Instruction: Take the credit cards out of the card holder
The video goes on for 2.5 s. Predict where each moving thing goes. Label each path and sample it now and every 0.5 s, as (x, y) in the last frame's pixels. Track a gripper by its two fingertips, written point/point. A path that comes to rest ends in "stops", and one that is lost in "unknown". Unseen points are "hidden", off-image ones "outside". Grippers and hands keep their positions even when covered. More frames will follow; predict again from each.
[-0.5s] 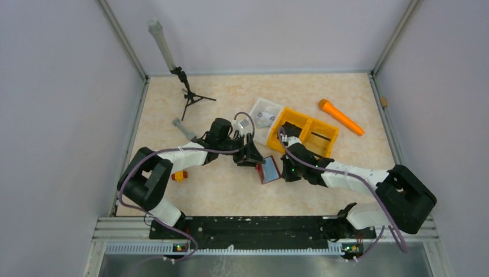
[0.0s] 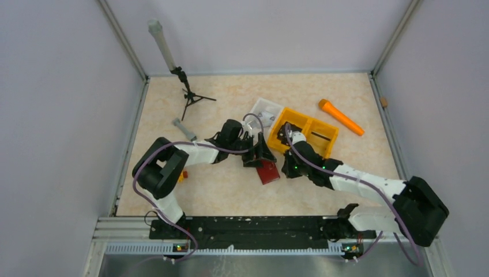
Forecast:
robot's left gripper: (264, 166)/(276, 160) (258, 152)/(270, 150) (218, 132)/(238, 133) (163, 136)/(184, 128) (161, 140)/(182, 134) (164, 136)/(185, 131)
robot's right gripper: (283, 169)/(283, 169) (302, 155)/(302, 155) (327, 144)/(327, 144) (352, 125)/(359, 128) (332, 132)/(354, 136) (331, 134)/(351, 138)

